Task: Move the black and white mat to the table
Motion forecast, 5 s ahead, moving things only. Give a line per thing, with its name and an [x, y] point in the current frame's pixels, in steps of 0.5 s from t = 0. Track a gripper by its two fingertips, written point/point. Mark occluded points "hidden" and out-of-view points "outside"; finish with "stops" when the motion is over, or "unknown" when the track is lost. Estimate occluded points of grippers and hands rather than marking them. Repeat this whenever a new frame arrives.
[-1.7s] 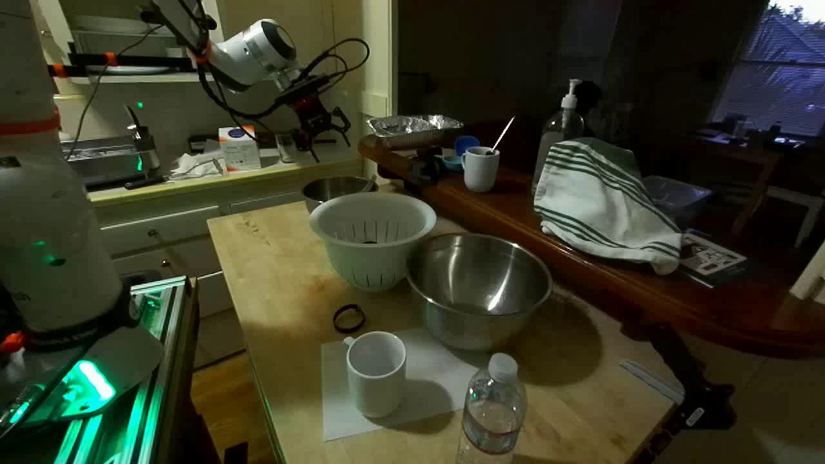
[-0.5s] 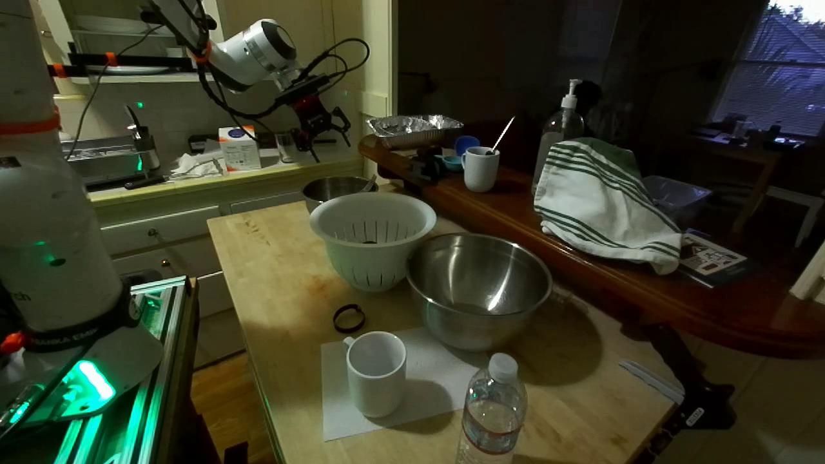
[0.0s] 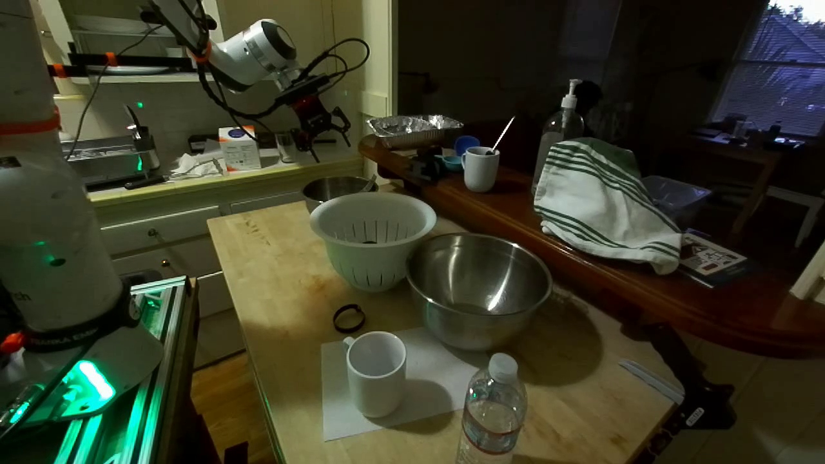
gripper: [350, 146]/[322, 161] [350, 146]/[322, 161] [350, 146]/[322, 161] [350, 146]/[322, 161] [357, 137]/[329, 154] [360, 130]/[335, 149] [364, 136]/[339, 153] [380, 168]/[359, 175] [380, 206]/[361, 202] [383, 211]/[363, 207] [387, 217]/[357, 217]

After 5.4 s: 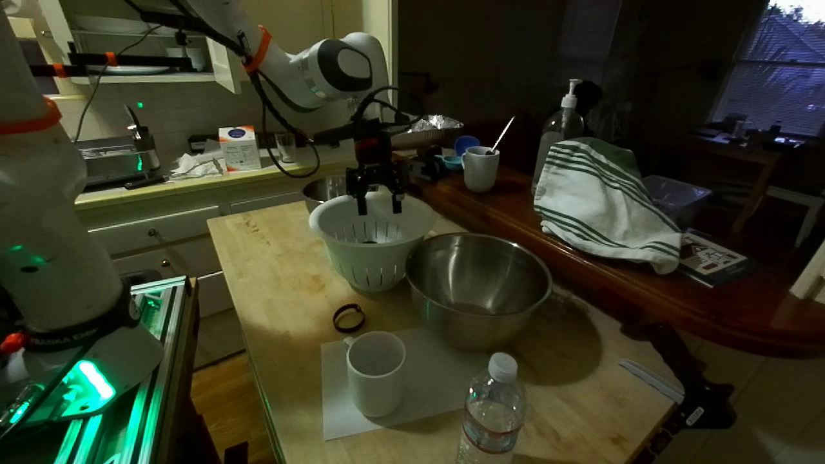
gripper: [397, 213]/[365, 215] [414, 215]/[378, 222] [408, 229]/[373, 236] [408, 226]/[374, 234] [410, 232]/[380, 238] [414, 234]/[390, 240] [410, 242]/[389, 247] [413, 239]/[390, 246] [406, 244]/[400, 246] [403, 240]/[403, 240] [388, 237]/[379, 241]

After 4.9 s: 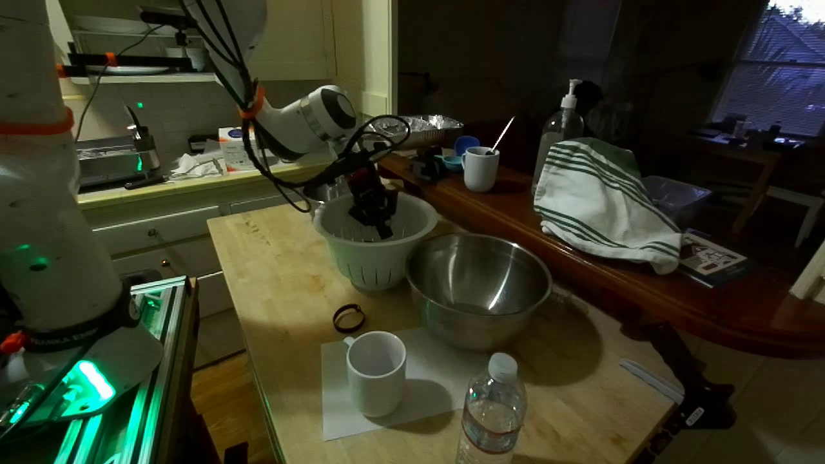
black and white mat: hidden hidden hidden hidden hidden hidden hidden hidden hidden [305, 140] [305, 159]
gripper: [391, 235]/[386, 237] [396, 233]/[371, 244] [414, 218]/[381, 233] [414, 228]/[384, 241] [414, 238]/[396, 246] [420, 238]/[402, 246] [414, 243]/[413, 244] [405, 232]/[404, 232] [391, 185]/[390, 186] [342, 117]/[341, 118] [279, 82]/[279, 84]

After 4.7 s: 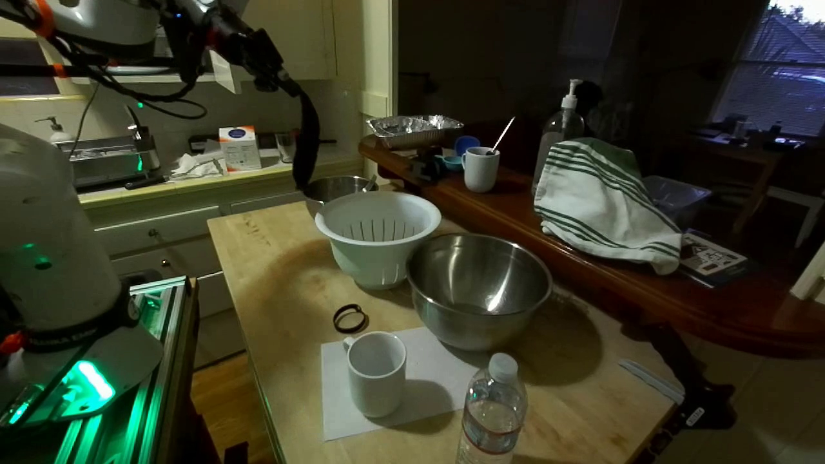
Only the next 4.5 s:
black and white mat: [305, 140] [305, 175] [304, 209] [306, 230] [309, 242] [307, 249] [299, 249] [302, 251] [306, 253] [311, 255]
gripper: [300, 91]/[300, 92] [284, 101]/[284, 102] [316, 166]/[316, 166] [311, 195]/[310, 195] [291, 204]/[290, 204] [277, 223]/[276, 223] [264, 231]/[263, 231] [264, 228]/[263, 228] [282, 224]/[263, 224] [312, 213]/[274, 216]

